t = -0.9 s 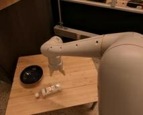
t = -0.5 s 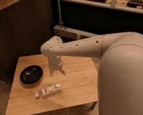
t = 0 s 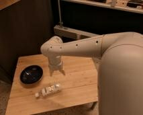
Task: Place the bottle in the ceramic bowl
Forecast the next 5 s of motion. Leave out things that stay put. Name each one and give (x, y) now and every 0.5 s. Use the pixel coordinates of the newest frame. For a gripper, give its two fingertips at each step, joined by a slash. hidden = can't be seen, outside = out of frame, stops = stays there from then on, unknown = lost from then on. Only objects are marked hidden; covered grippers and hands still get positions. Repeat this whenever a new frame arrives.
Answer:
robot's right gripper: (51, 75)/(64, 73) (51, 75)/(64, 73) (51, 75)/(64, 73) (51, 75)/(64, 73) (50, 78)/(62, 69) (53, 80)/(59, 66) (55, 77)/(60, 62) (65, 68)/(62, 54) (67, 68)/(62, 53) (65, 71)/(59, 59) (66, 79)/(59, 68)

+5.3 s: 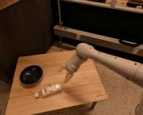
clear plastic bottle with white cap: (49, 90) (49, 90) (49, 90) (49, 91) (47, 92) (47, 90) (44, 77) (43, 72) (42, 70) (38, 70) (36, 70)
robot's right gripper: (64, 83)/(58, 71) (64, 85)/(58, 74) (62, 87)/(56, 76) (58, 92)/(52, 82) (54, 92)/(51, 88) (53, 88)/(52, 88) (50, 73)/(50, 72) (50, 62)/(50, 61) (48, 65)/(48, 64) (42, 66)/(42, 66) (41, 70)/(39, 65)

